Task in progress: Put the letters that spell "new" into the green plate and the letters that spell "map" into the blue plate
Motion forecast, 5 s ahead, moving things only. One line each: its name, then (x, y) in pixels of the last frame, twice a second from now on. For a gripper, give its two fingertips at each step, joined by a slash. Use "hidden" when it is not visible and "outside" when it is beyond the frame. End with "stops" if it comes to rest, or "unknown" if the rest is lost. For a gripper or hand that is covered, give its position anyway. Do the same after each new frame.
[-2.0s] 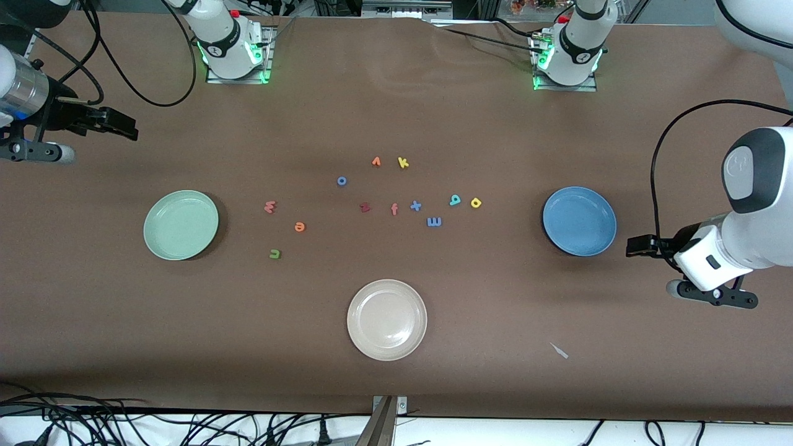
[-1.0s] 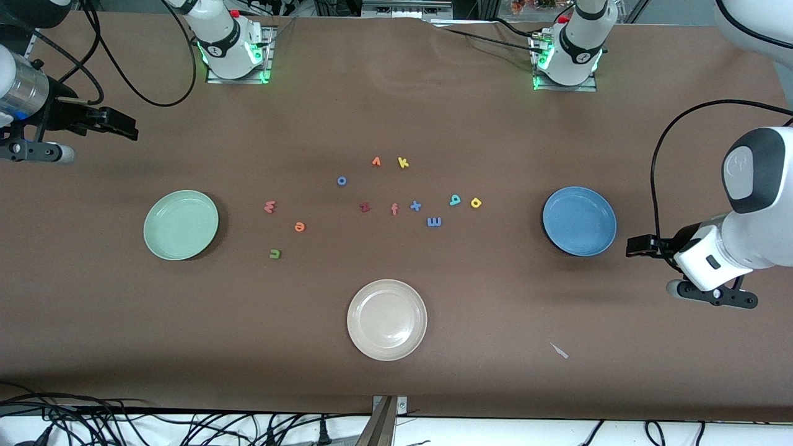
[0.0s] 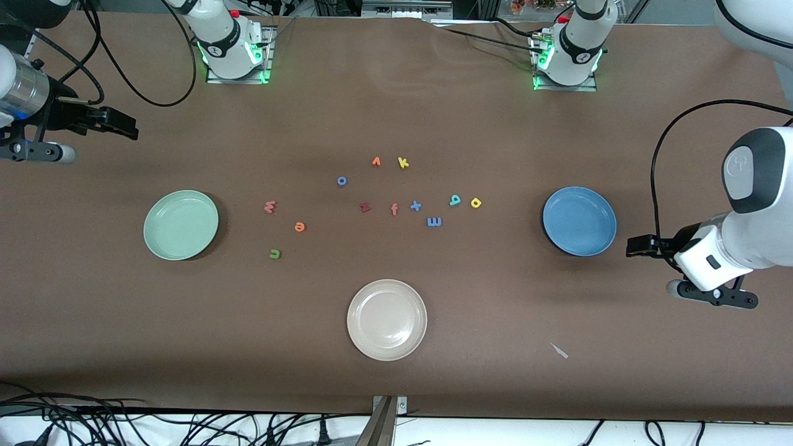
robot's left gripper: (629, 252)/(673, 260) (629, 252)/(673, 260) (629, 252)/(672, 260) (628, 252)/(671, 260) (624, 252)/(667, 260) (604, 247)/(646, 257) (533, 225)/(571, 229) (496, 215)/(529, 216) (471, 202)/(501, 202) (470, 196)/(491, 195) (466, 198)/(487, 196)
robot's right gripper: (88, 131)/(135, 135) (89, 131)/(135, 135) (102, 139)/(148, 141) (160, 166)/(203, 165) (221, 194)/(257, 200) (240, 201)/(269, 212) (256, 201)/(284, 212) (260, 202)/(283, 211) (266, 204)/(279, 210) (267, 205)/(275, 208) (230, 208)/(239, 211)

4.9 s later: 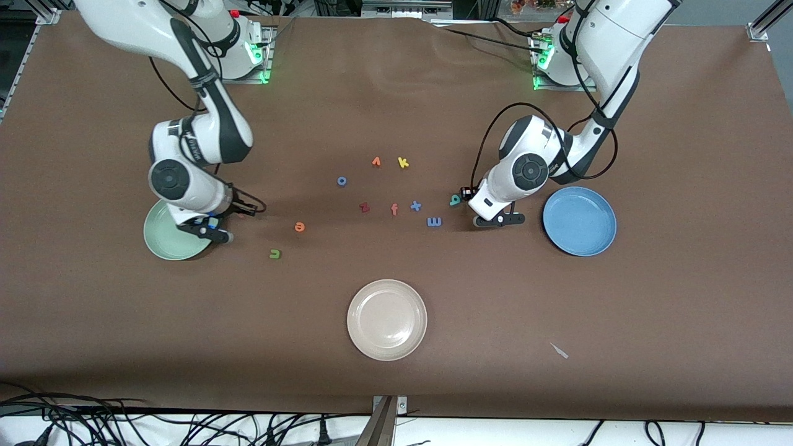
robot's left gripper: (466, 197)/(487, 196) (467, 198)/(486, 197) (467, 199)/(485, 197) (464, 203)/(482, 200) (465, 204)/(480, 201) (466, 204)/(477, 202) (467, 206)/(477, 204) (478, 209)/(489, 207) (557, 216)/(570, 216) (572, 217)/(584, 218) (556, 218)/(587, 218)
robot's right gripper: (237, 208)/(246, 210) (183, 210)/(192, 210) (174, 213)/(197, 214) (203, 221)/(236, 227) (236, 237)/(267, 246) (249, 245)/(278, 254) (258, 248)/(285, 257) (266, 250)/(281, 255) (269, 251)/(277, 253) (219, 238)/(228, 239) (191, 222)/(202, 221)

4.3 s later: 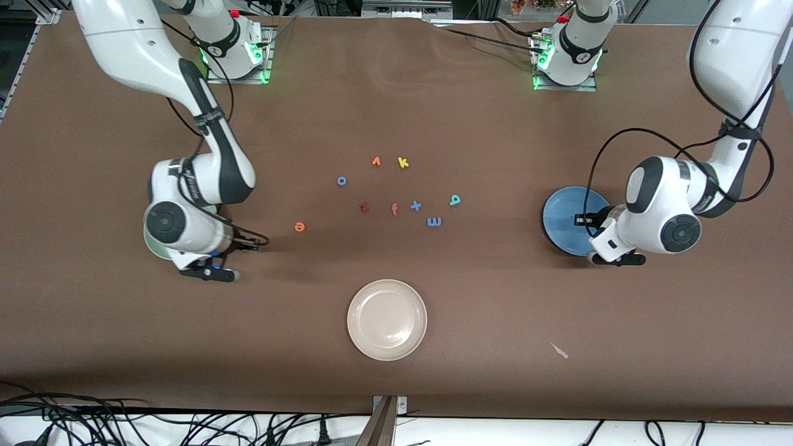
orange letter e: (300, 227) (300, 227) (300, 227) (300, 227) hidden hidden hidden hidden hidden (196, 221) (195, 221)
robot's left gripper: (580, 218)/(592, 218) (565, 218)/(588, 219) (511, 210)/(544, 207) (457, 205)/(485, 200) (450, 203)/(475, 198) (451, 204)/(469, 200) (447, 202)/(466, 197) (444, 199)/(459, 194) (450, 202)/(455, 201) (511, 218)/(514, 217) (588, 213)/(592, 213)
robot's right gripper: (241, 245)/(251, 246) (194, 224)/(203, 224) (187, 222)/(210, 221) (231, 222)/(262, 228) (266, 225)/(295, 235) (287, 226)/(315, 236) (293, 226)/(312, 234) (298, 229)/(307, 232) (248, 226)/(258, 228) (188, 218)/(200, 218) (182, 213)/(217, 215)

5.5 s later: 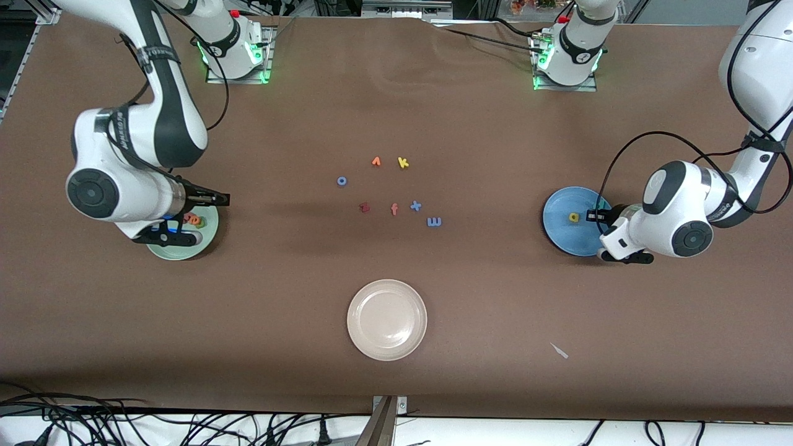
robot's left gripper: (592, 212)/(602, 213) (531, 215)/(558, 212) (451, 217)/(481, 212) (432, 218)/(462, 213) (422, 218)/(452, 214) (423, 222)/(450, 218) (425, 223)/(447, 220) (427, 223)/(441, 221) (433, 225)/(446, 223) (476, 218)/(491, 216) (549, 209)/(564, 209)
robot's right gripper: (185, 196)/(222, 199) (151, 177)/(192, 177) (100, 144)/(146, 143) (72, 143)/(119, 145) (69, 151)/(117, 153) stops

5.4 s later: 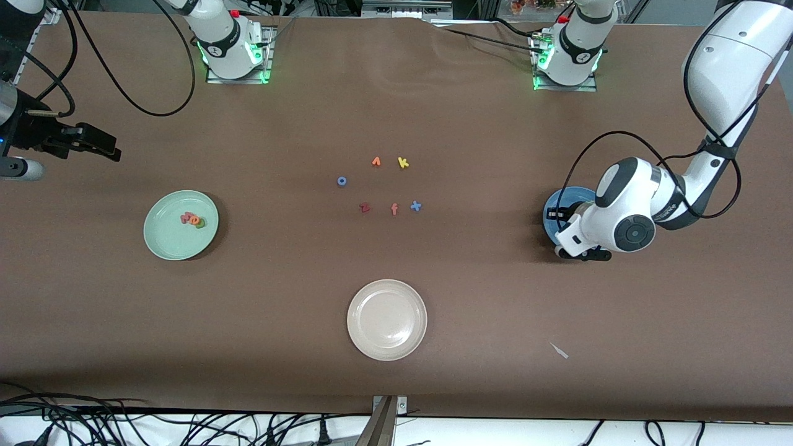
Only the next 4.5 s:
robot's left gripper: (554, 211)/(570, 212) (565, 226)/(600, 227) (607, 244)/(649, 243) (617, 247)/(660, 247) (618, 247)/(661, 247) (618, 247)/(661, 247) (618, 248)/(662, 247) (605, 250)/(648, 248) (615, 246)/(660, 239) (610, 233)/(655, 227)

